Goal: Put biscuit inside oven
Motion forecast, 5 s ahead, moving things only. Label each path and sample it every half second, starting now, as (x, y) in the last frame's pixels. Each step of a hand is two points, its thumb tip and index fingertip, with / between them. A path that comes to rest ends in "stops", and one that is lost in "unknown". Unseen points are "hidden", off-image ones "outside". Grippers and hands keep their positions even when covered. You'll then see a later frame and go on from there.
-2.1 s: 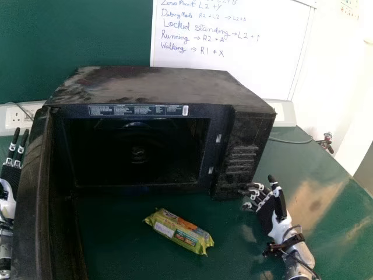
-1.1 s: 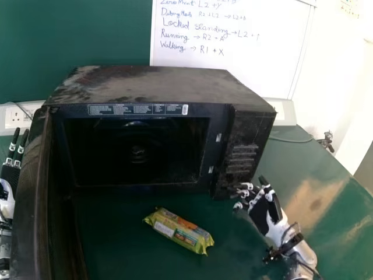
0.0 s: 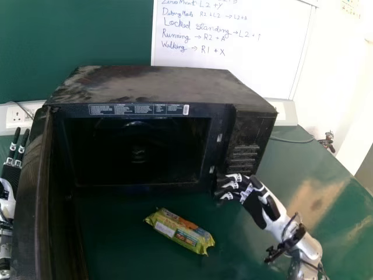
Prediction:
right robot hand: (252, 176)/(216, 177) (242, 183)/(212, 179) (232, 189)/(208, 180) (213, 199)/(204, 184) (200, 209)/(198, 184) (185, 223)/(188, 187) (178, 229)/(186, 192) (172, 235)/(183, 196) (169, 237)/(181, 198) (169, 242)/(179, 203) (169, 250)/(177, 212)

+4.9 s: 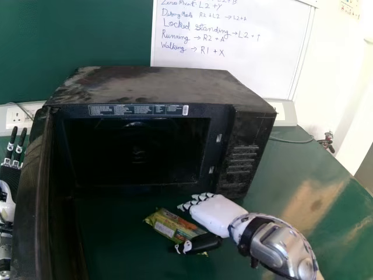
green biscuit packet: (180, 232) (180, 232) (180, 232) (180, 232) (180, 232) (180, 232) (179, 231) (179, 230) (181, 223) (182, 221) (182, 218)
right robot hand: (169, 249)/(177, 211) (169, 253)/(178, 215) (170, 255)/(178, 217) (170, 256)/(179, 218) (170, 257)/(179, 219) (168, 257)/(178, 220) (169, 254)/(178, 219) (173, 241)/(180, 216) (174, 232)/(186, 214) (173, 225)/(185, 211) (172, 219)/(184, 207)

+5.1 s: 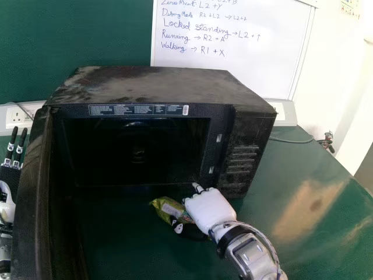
green biscuit packet: (182, 218) (182, 214) (182, 211) (181, 199) (179, 186) (174, 171) (159, 192) stops
right robot hand: (172, 218)/(184, 206) (171, 213)/(184, 203) (171, 207)/(185, 199) (170, 194)/(185, 187) (169, 180)/(184, 173) (166, 164)/(182, 158) (154, 154)/(166, 149) (144, 152)/(155, 148) (145, 158)/(159, 148) (148, 171)/(167, 151) (146, 185)/(170, 157)

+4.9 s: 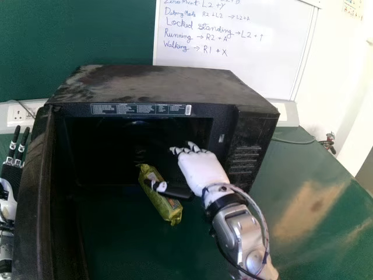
green biscuit packet: (160, 194) (160, 194) (160, 194) (160, 194) (161, 194) (164, 192) (165, 190) (163, 186) (161, 176) (158, 164) (152, 158)
right robot hand: (146, 181)/(170, 153) (147, 201)/(168, 169) (147, 212)/(167, 183) (148, 209)/(167, 181) (150, 205)/(168, 180) (154, 198)/(170, 178) (156, 194)/(170, 177) (154, 188)/(168, 175) (152, 177)/(167, 165) (148, 165)/(165, 152) (143, 160)/(159, 147)

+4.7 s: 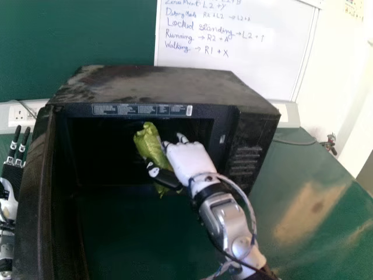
green biscuit packet: (156, 159) (150, 158) (143, 157) (143, 152) (146, 148) (148, 147) (145, 149) (140, 153) (135, 157) stops
right robot hand: (147, 161)/(163, 147) (141, 159)/(156, 146) (134, 158)/(149, 146) (133, 152)/(148, 142) (136, 148)/(151, 138) (138, 146)/(153, 136) (137, 150)/(152, 136) (133, 157)/(150, 138) (129, 163)/(149, 139) (138, 172)/(157, 144) (143, 180)/(162, 145)

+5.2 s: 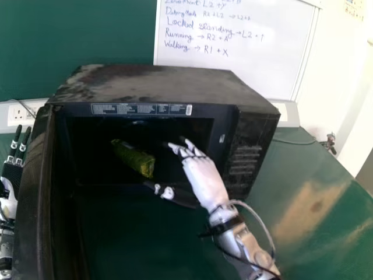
black microwave oven door: (47, 210) (47, 210) (47, 210) (47, 210) (47, 210) (47, 210) (47, 210) (50, 209) (89, 207) (122, 199) (143, 182)
left robot hand: (0, 173)/(20, 125) (0, 173)/(20, 125) (0, 174)/(20, 126) (0, 174)/(20, 127) (0, 175)/(19, 128) (0, 175)/(19, 128) (0, 175)/(20, 127) (0, 176)/(15, 123) (0, 191)/(19, 132) (0, 199)/(31, 142) (0, 193)/(55, 153)
right robot hand: (143, 183)/(163, 143) (170, 195)/(181, 156) (206, 183)/(207, 157) (242, 171)/(234, 158) (277, 160)/(260, 159) (276, 162)/(263, 160) (275, 163)/(266, 162) (272, 166)/(267, 166) stops

